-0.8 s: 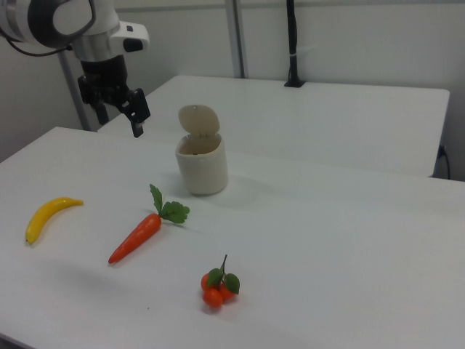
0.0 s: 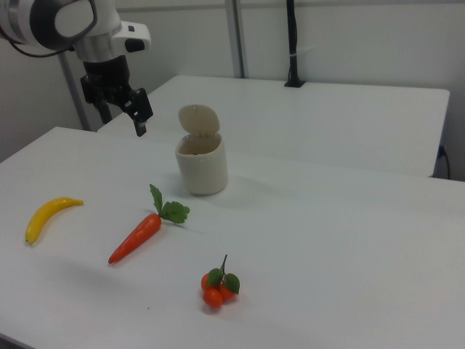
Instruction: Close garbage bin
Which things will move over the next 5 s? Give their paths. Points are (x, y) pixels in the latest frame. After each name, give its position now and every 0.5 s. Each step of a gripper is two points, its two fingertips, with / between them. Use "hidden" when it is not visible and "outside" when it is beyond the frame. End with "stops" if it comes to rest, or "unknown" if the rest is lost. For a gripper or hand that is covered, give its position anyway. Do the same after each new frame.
gripper: (141, 133)/(110, 122) (140, 134)/(121, 127) (135, 135)/(130, 134) (136, 133)/(136, 133) (152, 124)/(152, 124) (171, 107)/(171, 107) (187, 91)/(187, 91) (199, 86)/(198, 86) (201, 95)/(200, 95) (202, 101)/(202, 101) (203, 101)/(203, 101)

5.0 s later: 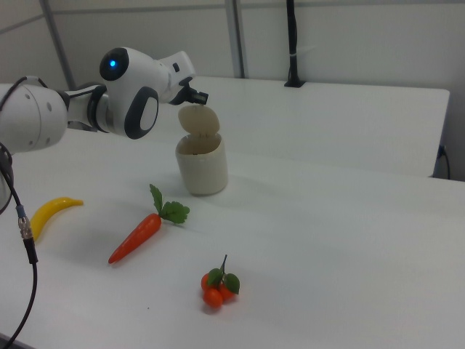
cream bin lid: (199, 120) (200, 122) (202, 125) (203, 128) (203, 135) (203, 139) stops
gripper: (203, 101)/(203, 101) (199, 104)/(199, 104) (196, 116)/(195, 116) (201, 126)/(201, 126) (208, 136)/(208, 136) (210, 143)/(210, 143) (211, 144)/(210, 144) (208, 128)/(208, 128) (183, 126)/(182, 125) (150, 128)/(125, 119) (125, 129)/(92, 118)

